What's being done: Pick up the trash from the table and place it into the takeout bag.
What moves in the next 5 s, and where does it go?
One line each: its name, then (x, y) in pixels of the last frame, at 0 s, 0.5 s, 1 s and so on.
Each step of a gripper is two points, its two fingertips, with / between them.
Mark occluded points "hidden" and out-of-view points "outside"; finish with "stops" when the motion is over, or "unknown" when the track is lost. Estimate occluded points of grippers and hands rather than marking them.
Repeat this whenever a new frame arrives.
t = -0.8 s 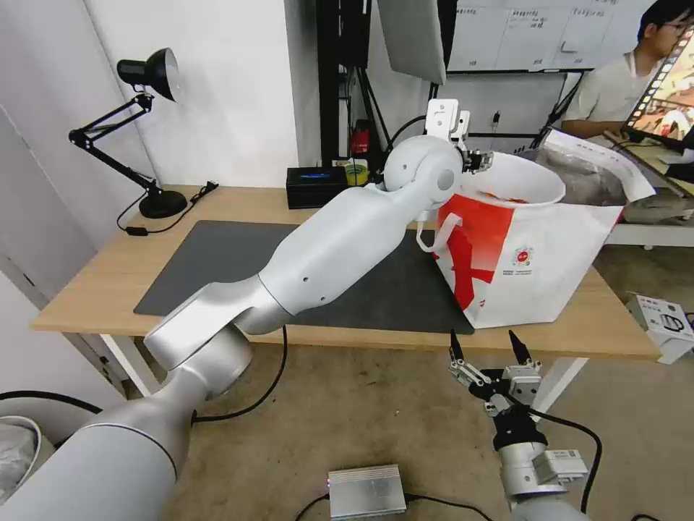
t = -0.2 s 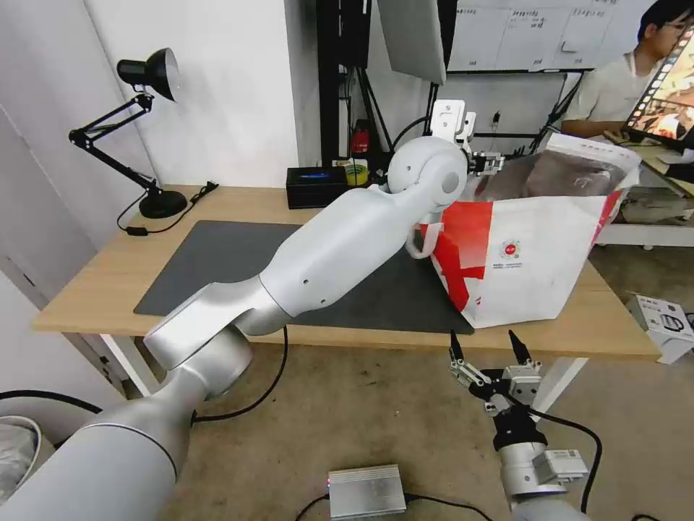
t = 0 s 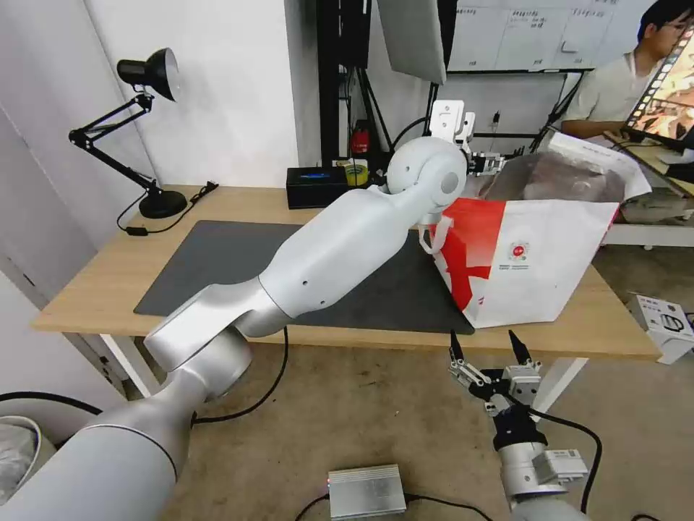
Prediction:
robot's left gripper: (443, 154)/(496, 158) (441, 160)/(494, 163) (405, 144)/(454, 150) (358, 160)/(403, 174) (302, 198)/(345, 212) (255, 239)/(299, 248) (224, 280)/(271, 284) (231, 304)/(279, 309) (229, 317)/(277, 324) (227, 324)/(276, 331) (228, 325)/(277, 333)

